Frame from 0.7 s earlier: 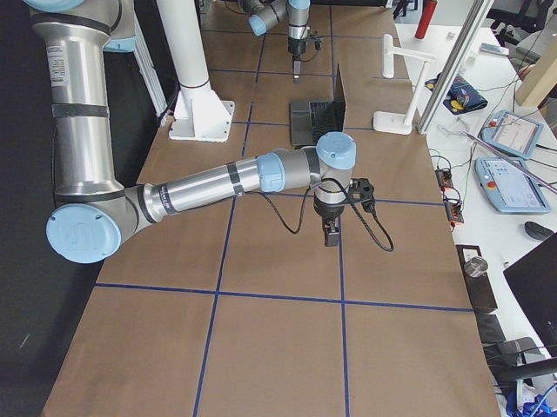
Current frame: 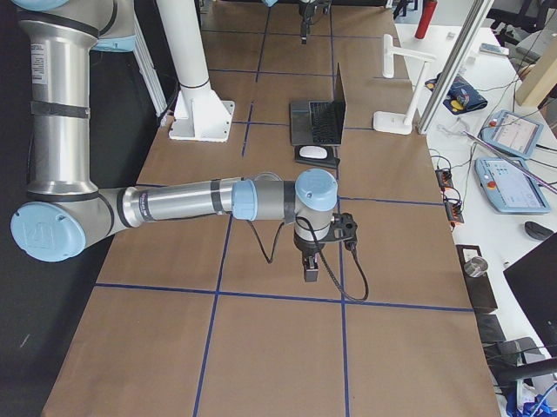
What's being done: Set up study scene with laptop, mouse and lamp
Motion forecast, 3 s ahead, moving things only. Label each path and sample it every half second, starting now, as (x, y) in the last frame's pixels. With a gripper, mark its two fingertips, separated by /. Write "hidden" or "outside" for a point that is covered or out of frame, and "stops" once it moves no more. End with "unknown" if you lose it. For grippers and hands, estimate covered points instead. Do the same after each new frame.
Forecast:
robot's left gripper: (307, 34)/(304, 43) (312, 7)/(309, 16) outside/(306, 1) outside stops
robot's right gripper: (305, 247)/(308, 277) (281, 269)/(279, 301) (280, 271)/(278, 303) (282, 269)/(281, 301) stops

